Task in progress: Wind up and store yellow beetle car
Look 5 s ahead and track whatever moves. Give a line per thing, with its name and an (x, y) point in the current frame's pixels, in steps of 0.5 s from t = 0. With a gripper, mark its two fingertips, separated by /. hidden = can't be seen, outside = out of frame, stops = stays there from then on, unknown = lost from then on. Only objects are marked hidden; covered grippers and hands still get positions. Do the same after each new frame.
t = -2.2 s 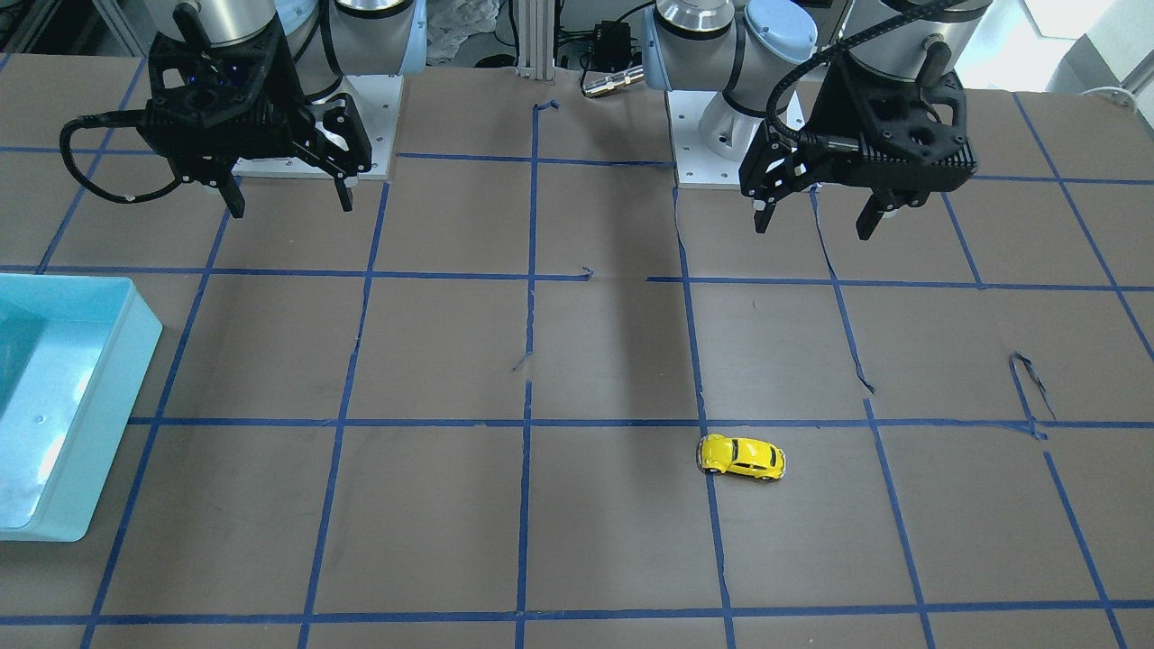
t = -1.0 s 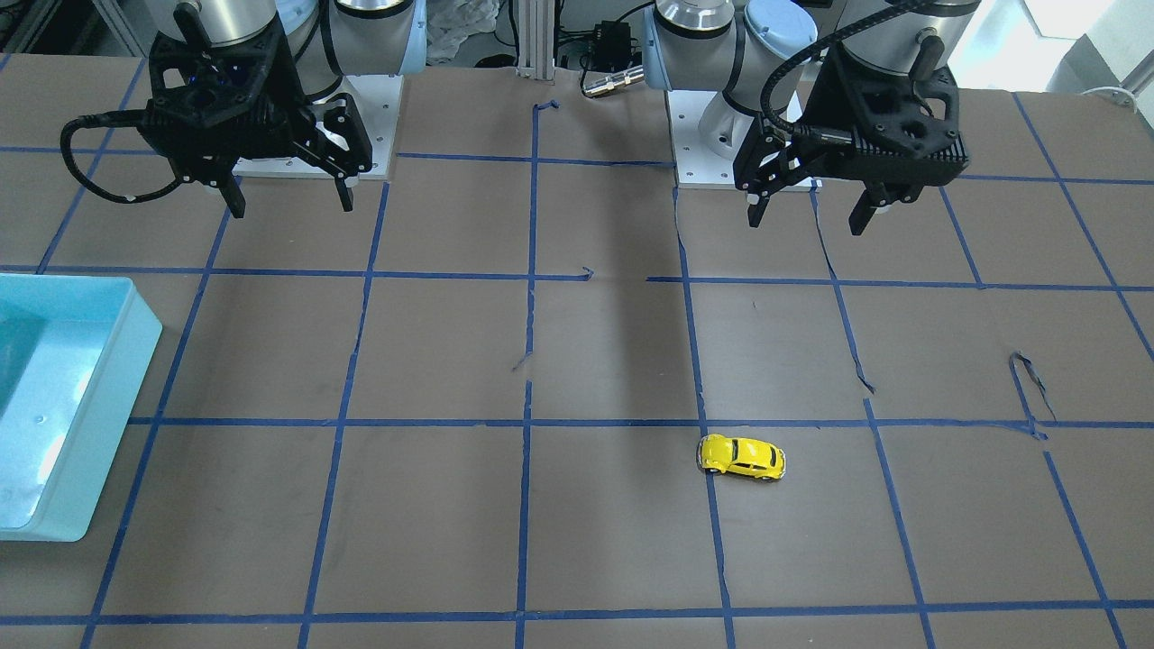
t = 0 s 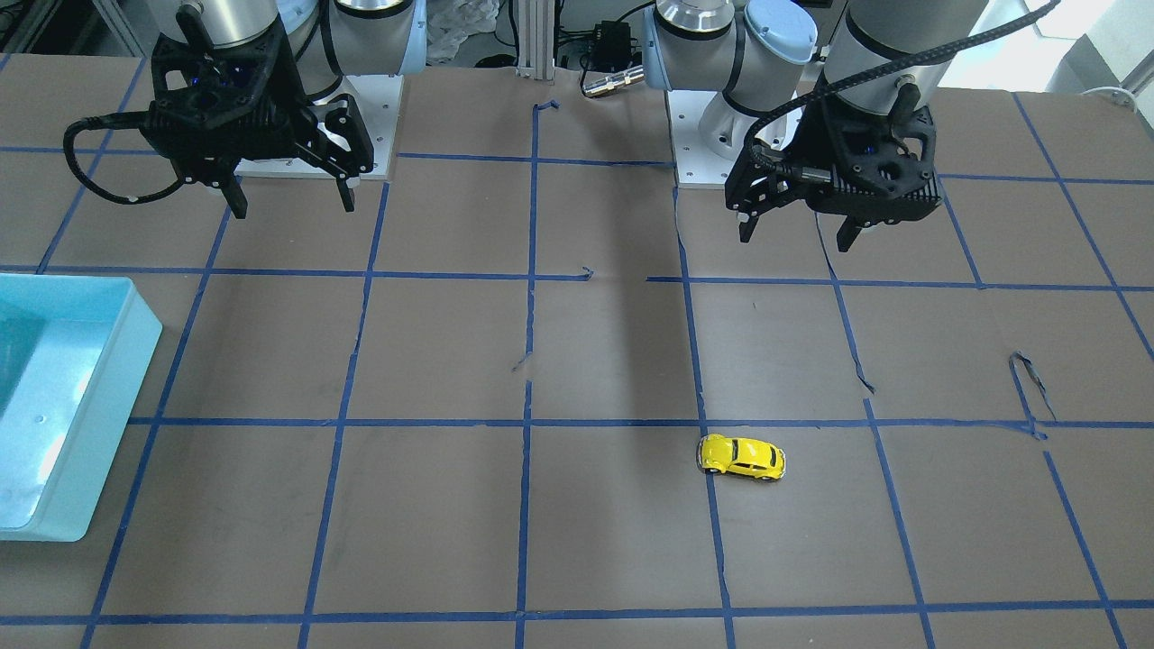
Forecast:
robot's left gripper: (835, 245)/(746, 237) (835, 248)/(746, 239) (839, 250)/(750, 241) (838, 255)/(749, 244) (818, 315)/(734, 290) (791, 402)/(732, 347) (766, 457)/(740, 389) (760, 480)/(751, 413) (752, 476)/(750, 413) (750, 488)/(750, 433) (745, 477)/(745, 431)

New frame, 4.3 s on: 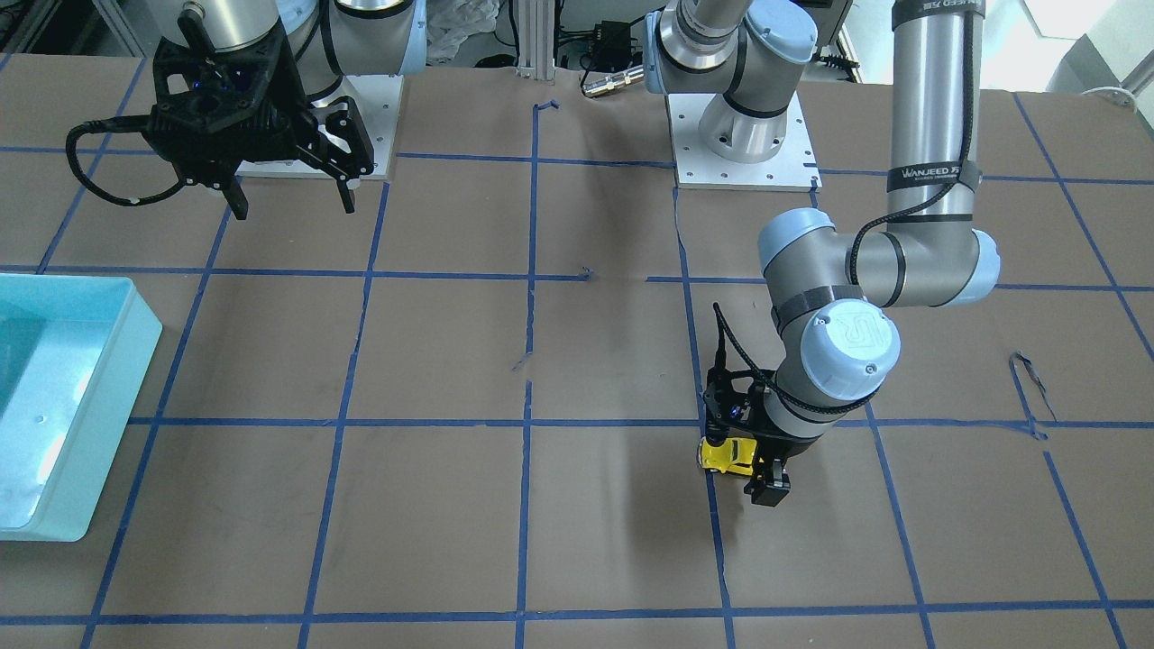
yellow beetle toy car: (741, 456) (745, 455) (748, 455) (770, 454) (800, 453) (770, 456) (740, 459) (564, 477) (276, 510) (165, 524) (142, 527)
robot's left gripper: (752, 488)/(751, 429) (747, 482)/(747, 430) (746, 472)/(746, 435) (768, 471)/(767, 441) (815, 469)/(809, 439) (852, 463)/(842, 433) (870, 478)/(850, 417) (857, 472)/(834, 411) (813, 451)/(782, 388) (784, 403)/(734, 344) (792, 335)/(726, 283)

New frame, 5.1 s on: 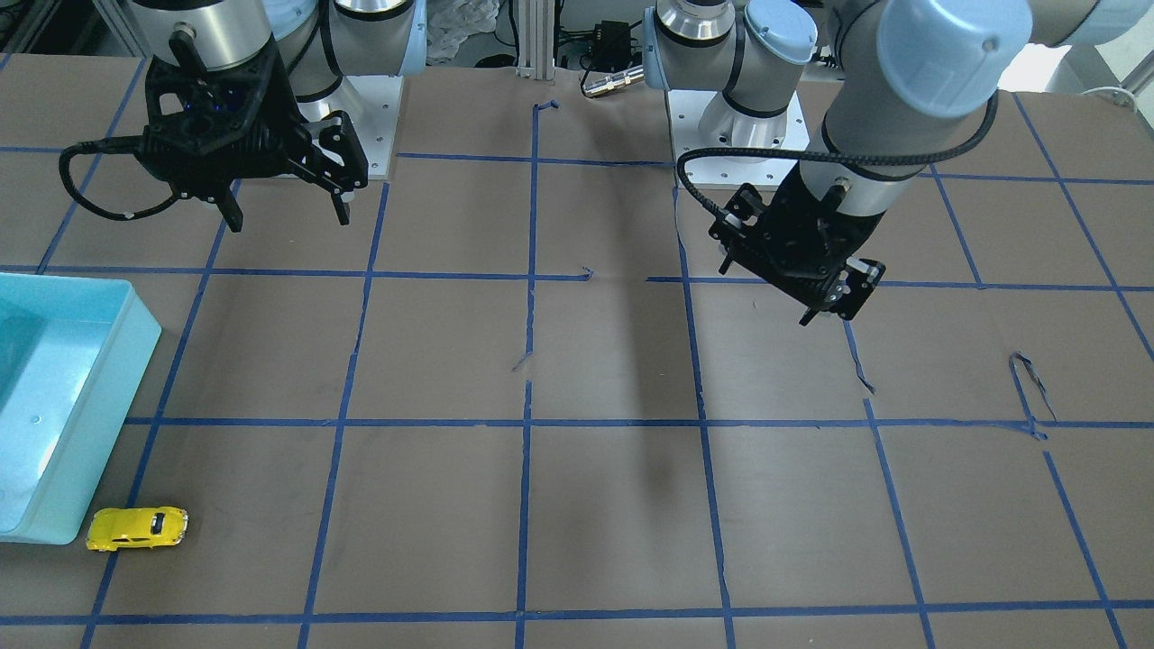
yellow beetle toy car: (137, 528) (137, 528) (137, 528) (137, 528) (137, 528) (137, 525) (146, 515) (138, 488) (79, 442) (21, 396) (22, 399)
robot's left gripper: (801, 316)/(728, 270) (828, 244)/(739, 229) (840, 225)/(750, 217) (841, 226)/(751, 221) (840, 225)/(750, 220) (845, 224)/(755, 219) stops
robot's right gripper: (340, 218)/(242, 224) (262, 275)/(167, 300) (194, 365)/(123, 427) (170, 444)/(132, 519) (152, 475)/(128, 548) (149, 491)/(133, 548) (150, 501)/(140, 537) (138, 463)/(128, 500) outside (8, 371)/outside (33, 389)/(18, 419)

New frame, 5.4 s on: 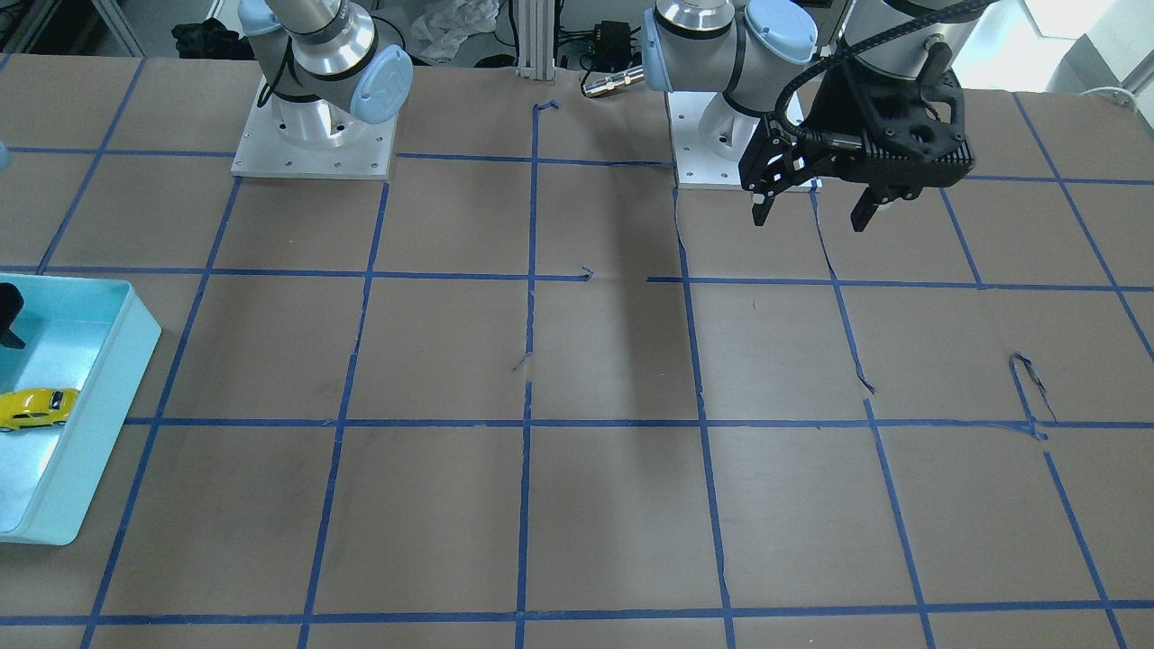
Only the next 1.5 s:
robot's right gripper: (18, 352)/outside (47, 302)/outside (143, 254)/(51, 308) (283, 228)/(182, 258)

